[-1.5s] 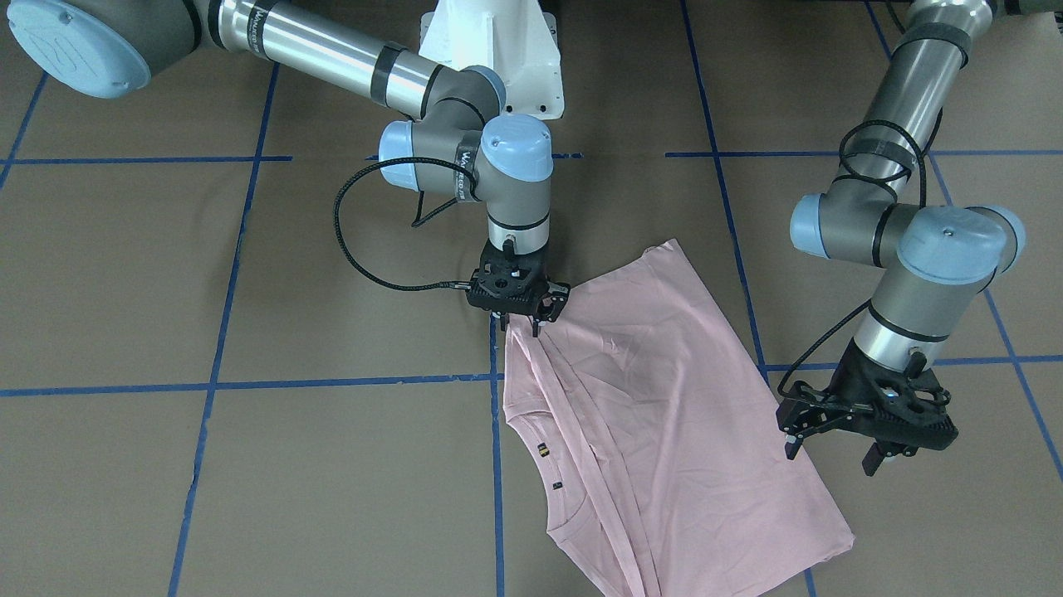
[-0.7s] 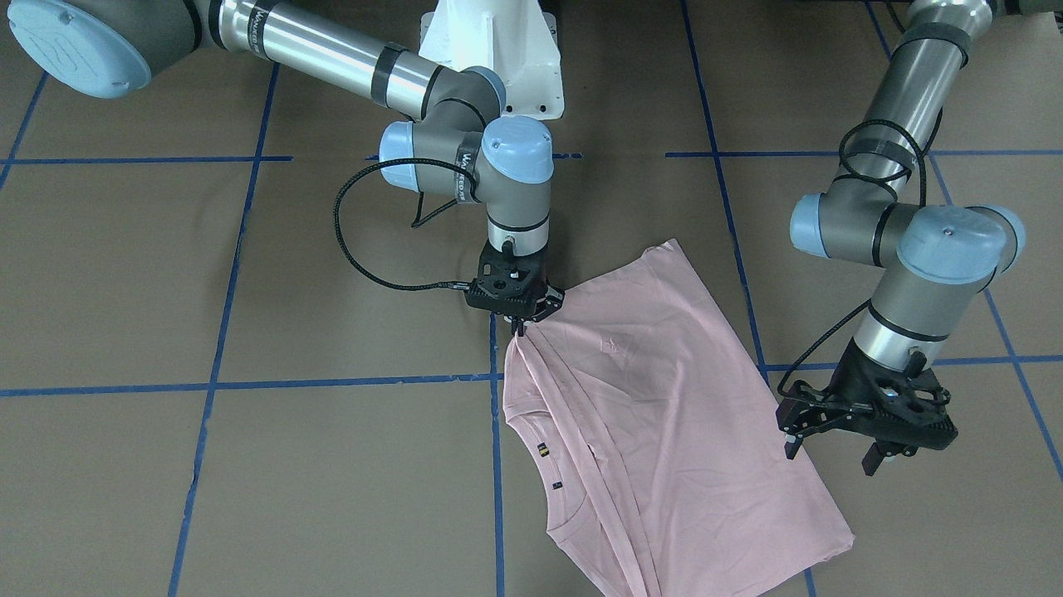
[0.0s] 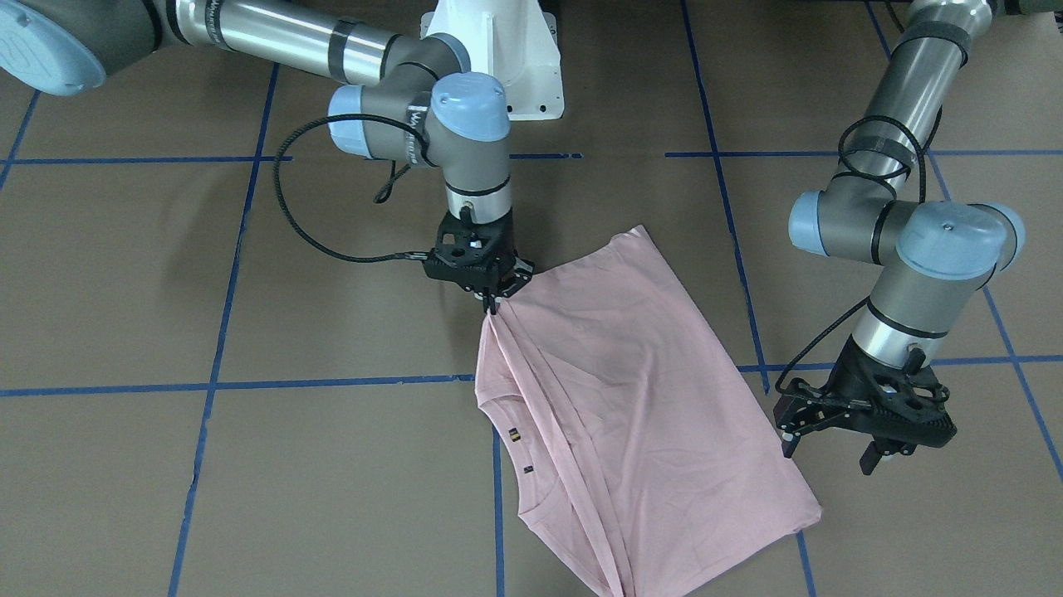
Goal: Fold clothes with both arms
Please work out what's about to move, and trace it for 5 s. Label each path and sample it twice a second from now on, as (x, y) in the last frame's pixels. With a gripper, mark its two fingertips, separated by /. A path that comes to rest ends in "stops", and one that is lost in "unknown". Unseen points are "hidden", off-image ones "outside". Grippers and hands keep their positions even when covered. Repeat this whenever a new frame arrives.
pink T-shirt: (636, 416) (577, 370) (520, 325) stops
robot's left gripper: (860, 471)/(787, 455) (853, 468)/(780, 450) (773, 379)/(710, 362) (663, 243)/(609, 231) (618, 182)/(572, 178) (596, 168)/(576, 167) (594, 164)/(574, 163) (581, 161)/(578, 161) (582, 161)/(580, 161) (594, 157)/(568, 157) (592, 159)/(572, 160)
robot's right gripper: (494, 310)/(492, 309) (420, 242)/(418, 242) (428, 192)/(425, 192) stops

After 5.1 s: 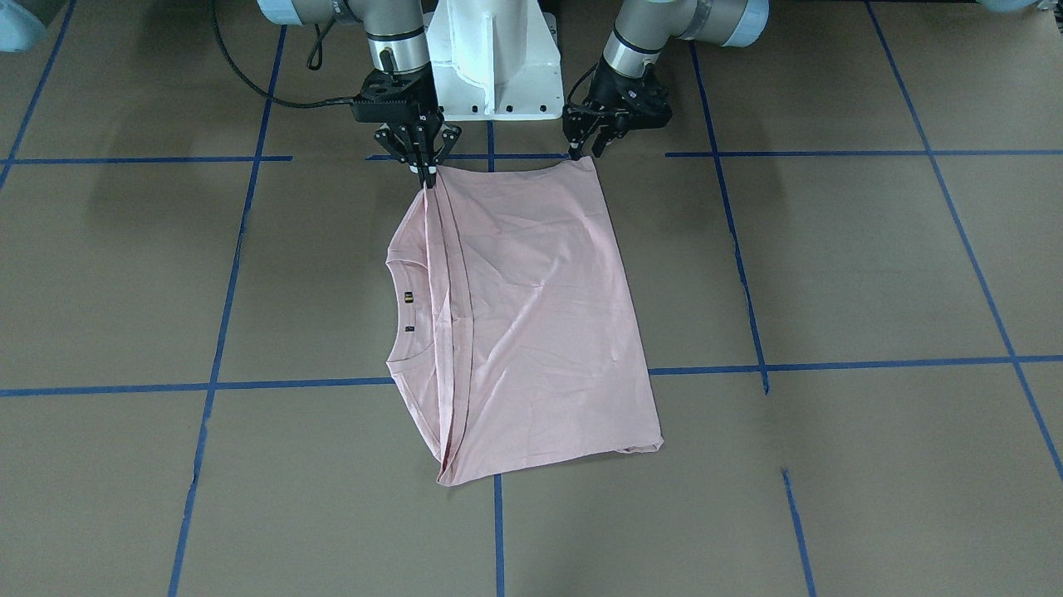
pink T-shirt: (520, 323) (520, 323) (520, 323) (519, 322) (517, 316) (502, 235) (496, 197) (502, 228) (507, 258) (512, 287) (517, 312)
robot's left gripper: (592, 159)/(572, 161) (592, 162)/(573, 164) (590, 164)/(574, 166) (587, 165)/(579, 166) (580, 155)/(579, 155) (577, 56)/(576, 56) (576, 45)/(575, 45) (589, 125)/(588, 125) (605, 201)/(604, 201) (636, 290)/(635, 290) (705, 348)/(674, 350)
robot's right gripper: (431, 186)/(429, 186) (431, 186)/(429, 186) (432, 186)/(429, 186) (431, 185)/(429, 185) (420, 187)/(418, 187) (399, 112)/(397, 112) (408, 98)/(406, 98) (427, 177)/(424, 177) (444, 266)/(442, 265) (442, 326)/(440, 326) (463, 384)/(433, 381)

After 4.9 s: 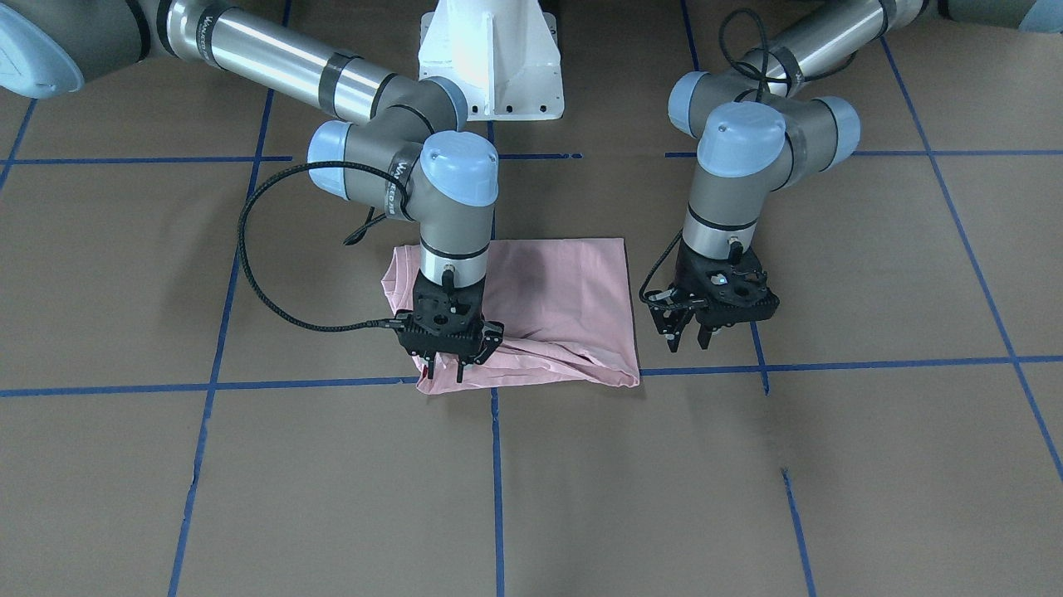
robot's left gripper: (694, 346)/(674, 348) (728, 345)/(665, 342) (811, 308)/(736, 295) outside/(1018, 253) outside outside outside outside stops
robot's right gripper: (458, 377)/(434, 374) (474, 391)/(406, 392) (371, 378)/(290, 390) (55, 359)/outside outside outside outside outside outside outside outside

